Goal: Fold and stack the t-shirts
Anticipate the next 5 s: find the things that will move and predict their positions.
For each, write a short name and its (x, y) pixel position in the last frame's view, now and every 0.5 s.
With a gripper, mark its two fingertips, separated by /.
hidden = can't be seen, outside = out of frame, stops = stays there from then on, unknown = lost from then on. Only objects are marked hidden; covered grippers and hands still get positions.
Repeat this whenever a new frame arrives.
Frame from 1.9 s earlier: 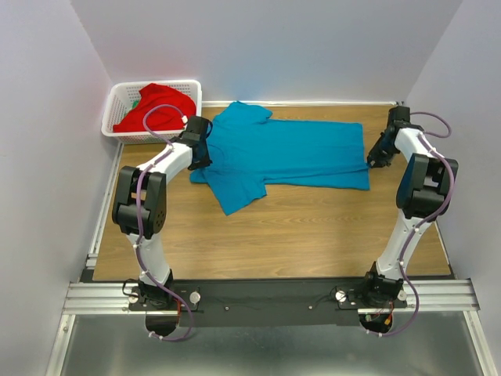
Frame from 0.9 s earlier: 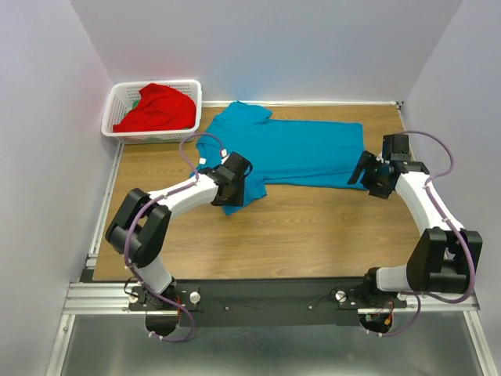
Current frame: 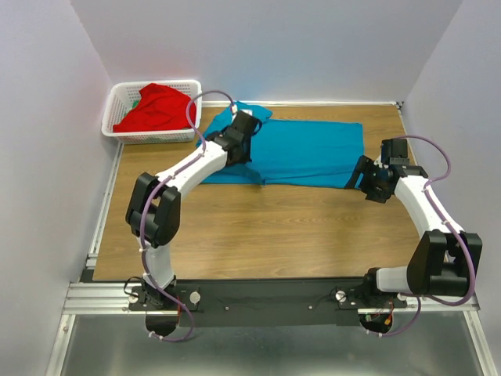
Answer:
robot's left gripper: (240, 159)/(240, 159) (230, 138)/(230, 138) (230, 125)/(230, 125) (217, 131)/(233, 131) (187, 161)/(203, 154) (192, 173)/(202, 165) (192, 178)/(200, 170) (195, 175)/(198, 171) (195, 175)/(195, 175) (186, 187)/(191, 181) (204, 173)/(205, 172)
robot's right gripper: (346, 187)/(365, 197) (344, 188)/(363, 197) (343, 176)/(360, 185) (344, 170)/(359, 179) (358, 178)/(366, 189) (348, 171)/(351, 177) (355, 181)/(357, 186) (356, 181)/(357, 187) (360, 183)/(361, 188) (361, 185)/(362, 191) (357, 173)/(359, 179)

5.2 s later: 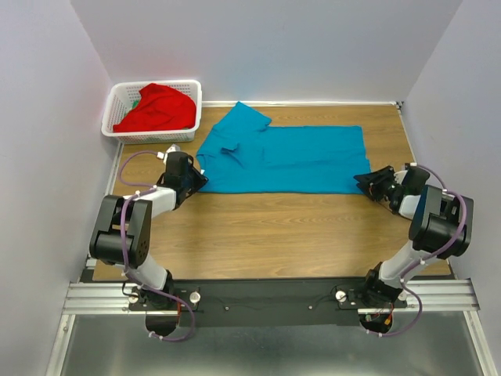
teal t-shirt: (279, 156) (285, 159) (287, 160) (288, 160) (289, 161) (290, 161) (290, 161) (289, 162) (289, 162) (289, 162) (287, 181)
robot's left gripper: (206, 179)/(206, 178) (202, 190)/(202, 189) (185, 175)/(189, 172) (209, 170)/(209, 170) (214, 174)/(214, 174) (210, 180)/(210, 180) (205, 184)/(205, 184) (198, 190)/(198, 190) (207, 171)/(209, 171) (221, 188)/(223, 188) (212, 209)/(214, 209)
robot's right gripper: (355, 177)/(357, 183) (366, 183)/(368, 191) (352, 174)/(358, 181) (338, 174)/(345, 180) (341, 182)/(349, 187) (343, 182)/(352, 187) (348, 184)/(357, 189) (353, 188)/(361, 194) (334, 172)/(343, 176) (331, 186)/(341, 190) (335, 206)/(345, 211)

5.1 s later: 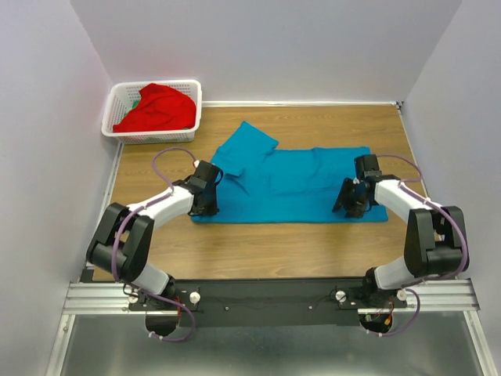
teal t-shirt: (287, 183) (281, 191) (281, 191) (281, 191) (281, 191) (281, 191) (281, 191) (281, 191) (282, 193) (287, 201) (287, 201)
robot's left gripper: (211, 213)/(213, 213) (208, 198)/(218, 196) (227, 193)/(228, 192) (230, 189)/(231, 188) (229, 181)/(230, 181) (227, 180)/(228, 179) (221, 172)/(225, 171) (208, 202)/(214, 201) (207, 224)/(213, 223) (194, 211)/(212, 209) (204, 158)/(212, 158)
robot's right gripper: (334, 210)/(345, 216) (310, 184)/(318, 188) (261, 176)/(266, 178) (257, 180)/(261, 181) (260, 180)/(260, 180) (266, 182)/(266, 182) (272, 175)/(279, 175) (303, 201)/(313, 201) (316, 226)/(330, 228) (323, 217)/(339, 218) (328, 185)/(343, 187)

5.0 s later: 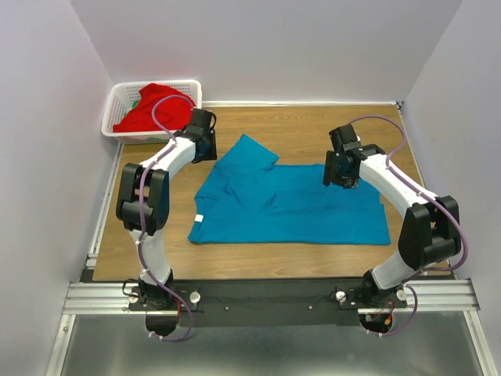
robot's left gripper: (205, 158)/(212, 157) (208, 159)/(217, 159) (210, 165)/(218, 165) (217, 167)/(217, 167) (216, 166)/(216, 166) (214, 164)/(214, 164) (214, 164)/(214, 164) (214, 164)/(214, 164) (209, 161)/(209, 161) stops
robot's right gripper: (328, 184)/(343, 187) (333, 185)/(348, 188) (333, 188)/(348, 192) (335, 188)/(350, 191) (370, 174)/(381, 181) (373, 164)/(382, 168) (366, 166)/(375, 168) (370, 166)/(371, 166) (369, 165)/(369, 165) (372, 161)/(372, 161) (378, 165)/(378, 165)

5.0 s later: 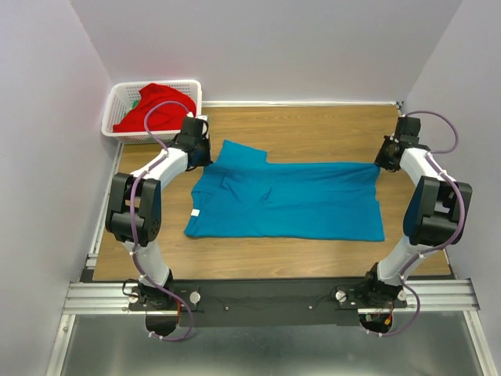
teal t-shirt: (283, 198) (283, 202) (284, 208) (284, 209) (282, 210) (281, 210) (281, 210) (281, 210) (281, 211) stops
robot's left gripper: (207, 161)/(207, 161) (205, 166)/(205, 166) (202, 184)/(202, 184) (202, 193)/(202, 193) (194, 190)/(204, 188) (177, 174)/(198, 171) (149, 175)/(176, 170) (144, 178)/(171, 172) stops
robot's right gripper: (379, 165)/(379, 165) (384, 175)/(384, 175) (386, 186)/(386, 186) (385, 197)/(385, 197) (383, 191)/(391, 197) (335, 154)/(346, 159) (266, 175)/(275, 177) (256, 178)/(258, 178) (251, 185)/(251, 185) (246, 215)/(246, 215) (245, 226)/(250, 223)

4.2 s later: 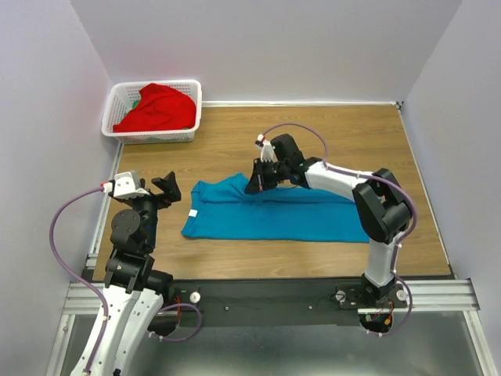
robot's left gripper: (144, 178)/(171, 171) (143, 178)/(170, 171) (143, 178)/(170, 171) (143, 178)/(170, 171) (143, 178)/(170, 171) (143, 178)/(170, 171) (143, 178)/(170, 171) (144, 178)/(171, 171) (148, 177)/(175, 171) (185, 189)/(204, 185) (197, 202)/(208, 199)
robot's right gripper: (246, 192)/(246, 192) (246, 222)/(246, 222) (247, 220)/(254, 216) (240, 197)/(248, 194) (240, 202)/(245, 200) (235, 206)/(235, 206) (220, 231)/(220, 231) (225, 242)/(225, 242) (231, 247)/(235, 244) (287, 187)/(297, 186) (350, 189)/(359, 196)

